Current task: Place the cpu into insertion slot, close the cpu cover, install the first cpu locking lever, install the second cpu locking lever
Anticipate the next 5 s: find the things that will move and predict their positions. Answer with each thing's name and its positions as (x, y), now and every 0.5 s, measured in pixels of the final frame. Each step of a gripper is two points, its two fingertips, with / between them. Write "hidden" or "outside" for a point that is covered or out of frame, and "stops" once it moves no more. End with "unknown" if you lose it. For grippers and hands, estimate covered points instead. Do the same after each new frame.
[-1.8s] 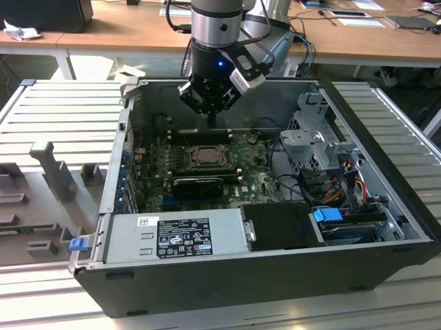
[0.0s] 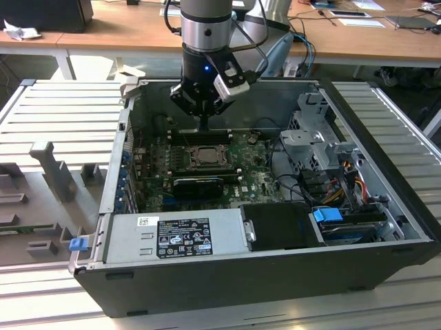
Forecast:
gripper: (204, 130)/(204, 130) (204, 130)/(203, 130) (200, 130)/(200, 130) (195, 132)/(195, 132) (191, 133)/(191, 133) (190, 133)/(190, 133) (188, 133)/(188, 133) (176, 136)/(176, 136) (175, 135)/(175, 135) (174, 133)/(173, 133) (177, 130)/(177, 130)

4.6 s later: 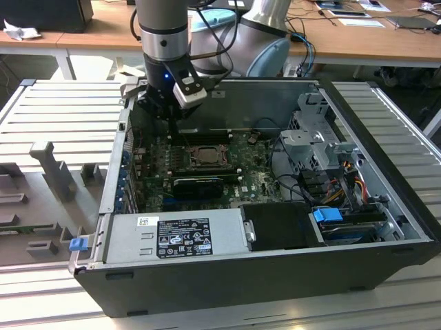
first metal CPU locking lever: (186, 140) (187, 139) (188, 138) (188, 138) (189, 138) (190, 138) (191, 138) (196, 138) (201, 139) stops
gripper: (173, 133)/(173, 133) (179, 130)/(179, 130) (181, 130)/(181, 130) (182, 130)/(182, 130) (183, 130)/(183, 130) (185, 130)/(185, 130) (186, 130)/(186, 130) (188, 130)/(188, 130) (190, 130)/(190, 130) (192, 130)/(192, 130) (194, 130)/(194, 130)

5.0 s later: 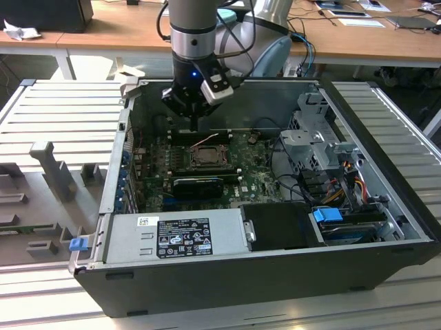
gripper: (194, 130)/(194, 130) (195, 130)/(195, 130) (195, 127)/(195, 127) (197, 129)/(196, 129) (199, 134)/(199, 134) (202, 136)/(201, 136) (204, 137)/(204, 137) (204, 137)/(204, 137) (205, 137)/(205, 137) (206, 137)/(206, 137) (209, 138)/(209, 138)

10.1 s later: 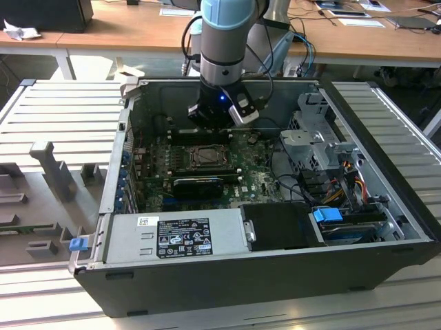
gripper: (215, 140)/(214, 140) (215, 141)/(214, 141) (215, 141)/(215, 141) (215, 143)/(215, 143) (215, 144)/(215, 144) (216, 146)/(215, 146) (216, 142)/(216, 142) (217, 142)/(216, 142) (218, 151)/(218, 151) (219, 156)/(219, 156) (219, 160)/(218, 160)

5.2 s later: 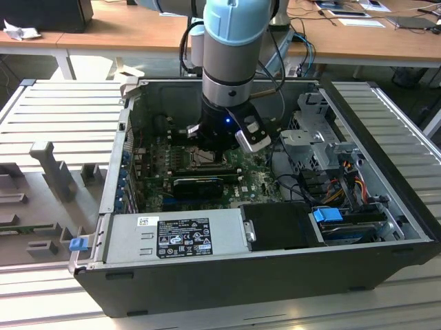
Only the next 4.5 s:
second metal CPU locking lever: (209, 159) (209, 161) (208, 163) (208, 165) (208, 165) (208, 166) stops
gripper: (216, 161)/(215, 161) (204, 163)/(203, 163) (199, 164)/(199, 164) (197, 163)/(196, 163) (196, 164)/(195, 164) (194, 165)/(194, 165) (193, 168)/(193, 168) stops

